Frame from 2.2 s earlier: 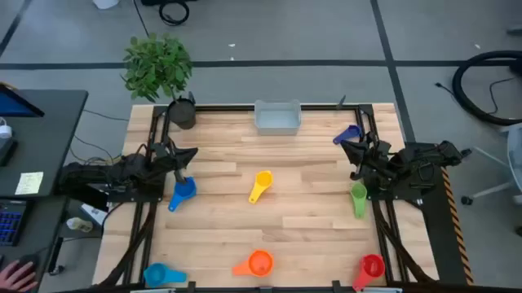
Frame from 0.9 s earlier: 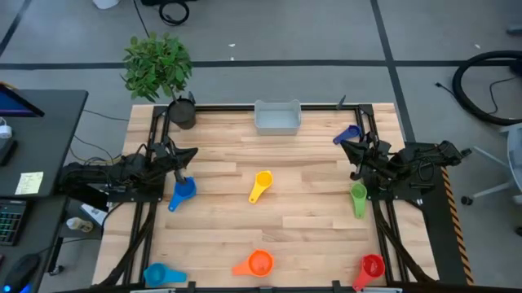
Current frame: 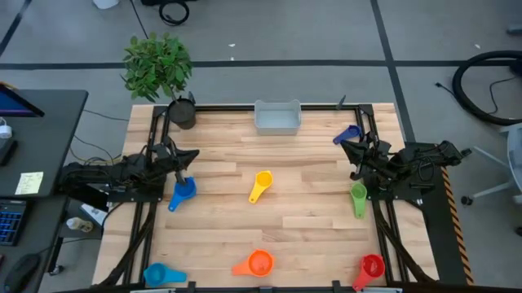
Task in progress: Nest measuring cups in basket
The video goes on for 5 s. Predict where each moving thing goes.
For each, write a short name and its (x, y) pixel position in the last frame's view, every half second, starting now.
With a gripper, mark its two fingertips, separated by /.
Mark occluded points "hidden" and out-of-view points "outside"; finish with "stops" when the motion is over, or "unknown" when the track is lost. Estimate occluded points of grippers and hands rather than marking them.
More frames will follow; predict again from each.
robot's left gripper: (200, 151)/(200, 152) (193, 145)/(194, 146) (191, 144)/(192, 144) (197, 149)/(197, 150) (194, 146)/(194, 147) (191, 142)/(192, 143) (192, 142)/(192, 143) (196, 152)/(196, 153) stops
robot's right gripper: (340, 141)/(340, 140) (341, 140)/(341, 139) (342, 140)/(342, 139) (345, 136)/(345, 135) (347, 134)/(347, 133) (331, 147)/(331, 146) (302, 175)/(302, 175) (276, 215)/(276, 215) (269, 235)/(269, 231) (265, 251)/(264, 247) (261, 261)/(260, 256)

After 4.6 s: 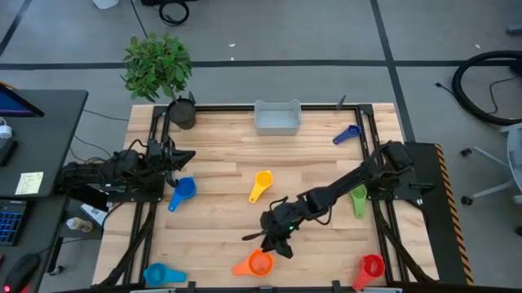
orange measuring cup: (256, 265) (256, 265) (256, 265) (256, 265) (255, 265) (246, 276) stops
robot's left gripper: (197, 153)/(197, 153) (197, 153)/(197, 154) (197, 153)/(197, 154) (197, 153)/(197, 154) (197, 154)/(197, 154) (197, 154)/(197, 155) (198, 155)/(198, 155) (198, 155)/(198, 156) (199, 157)/(200, 158) (200, 165)/(200, 165) (200, 165)/(200, 165)
robot's right gripper: (263, 253)/(262, 249) (258, 260)/(258, 256) (262, 251)/(262, 246) (263, 253)/(263, 248) (264, 252)/(264, 247) (262, 258)/(262, 253) (257, 264)/(257, 259) (255, 258)/(255, 253) (252, 254)/(253, 250) (249, 274)/(250, 270) (253, 270)/(254, 267)

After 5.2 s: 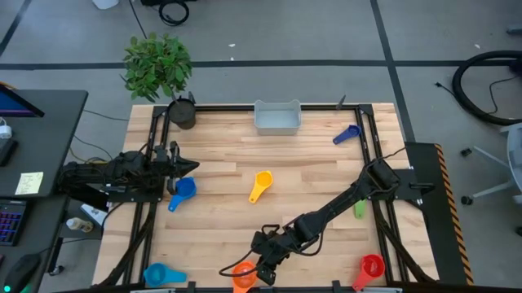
robot's left gripper: (200, 165)/(200, 165) (200, 168)/(200, 169) (199, 176)/(199, 177) (202, 179)/(202, 180) (208, 212)/(208, 213) (206, 232)/(206, 232) (220, 229)/(220, 230) (220, 244)/(220, 244) (227, 262)/(227, 262) (228, 279)/(228, 279) (239, 270)/(239, 270)
robot's right gripper: (256, 270)/(257, 266) (255, 271)/(256, 267) (253, 268)/(254, 264) (253, 268)/(253, 264) (254, 267)/(254, 264) (252, 256)/(253, 254) (260, 234)/(260, 234) (257, 231)/(257, 231) (265, 223)/(265, 223) (269, 226)/(269, 226) (269, 226)/(269, 225)

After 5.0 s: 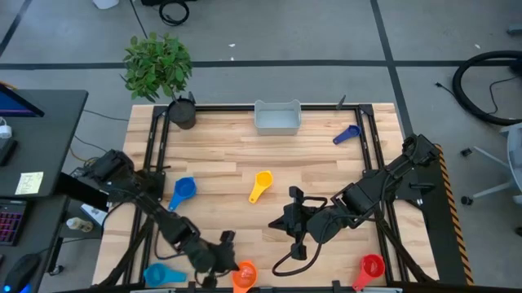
orange measuring cup: (244, 278) (244, 278) (244, 278) (244, 277) (244, 272) (252, 255) (260, 246) stops
robot's left gripper: (239, 270)/(239, 270) (249, 277)/(249, 277) (244, 271)/(244, 272) (244, 269)/(244, 269) (249, 260)/(249, 260) (261, 242)/(261, 242) (270, 225)/(270, 225) (266, 231)/(266, 231) (240, 243)/(240, 243) (216, 246)/(216, 247) (197, 251)/(197, 251)
robot's right gripper: (269, 226)/(269, 225) (270, 226)/(270, 226) (270, 228)/(270, 227) (270, 228)/(270, 227) (270, 228)/(270, 227) (270, 228)/(270, 227) (270, 228)/(270, 227) (271, 230)/(271, 229) (274, 241)/(274, 241) (271, 236)/(271, 236) (273, 243)/(273, 242)

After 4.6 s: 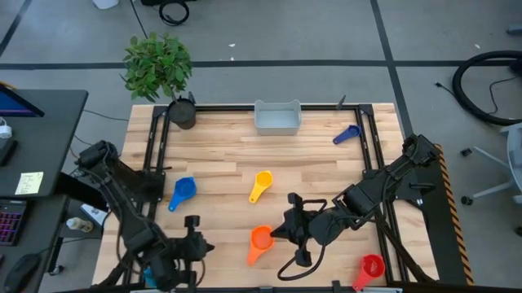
robot's left gripper: (213, 249)/(213, 249) (194, 251)/(194, 251) (192, 250)/(192, 250) (188, 254)/(188, 255) (180, 261)/(180, 261) (183, 259)/(183, 259) (175, 264)/(175, 267) (174, 250)/(176, 258) (188, 206)/(194, 211) (190, 197)/(197, 200) (190, 193)/(196, 196)
robot's right gripper: (271, 235)/(271, 235) (275, 248)/(275, 247) (270, 242)/(270, 240) (268, 240)/(267, 238) (274, 241)/(274, 241) (325, 255)/(324, 254) (319, 254)/(319, 253) (318, 253)/(317, 250) (315, 250)/(315, 248) stops

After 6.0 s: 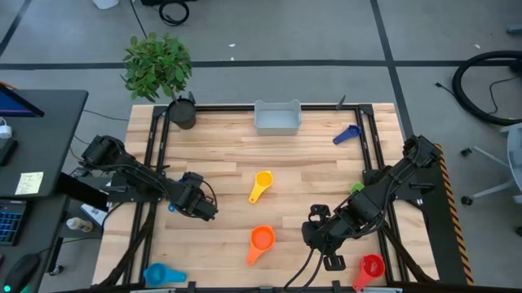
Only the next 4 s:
blue measuring cup: (184, 192) (185, 194) (195, 200) (217, 215) (232, 226) (246, 238) (254, 244) (252, 245) (250, 243)
robot's left gripper: (188, 191)/(194, 194) (192, 191)/(193, 192) (210, 204)/(210, 205) (222, 219)/(222, 220) (243, 232)/(244, 233) (268, 236)/(268, 236) (267, 243)/(267, 243) (265, 244)/(265, 245) (262, 241)/(263, 242)
robot's right gripper: (314, 248)/(313, 246) (313, 247)/(313, 246) (312, 243)/(312, 242) (320, 216)/(320, 216) (339, 191)/(339, 190) (345, 184)/(345, 184) stops

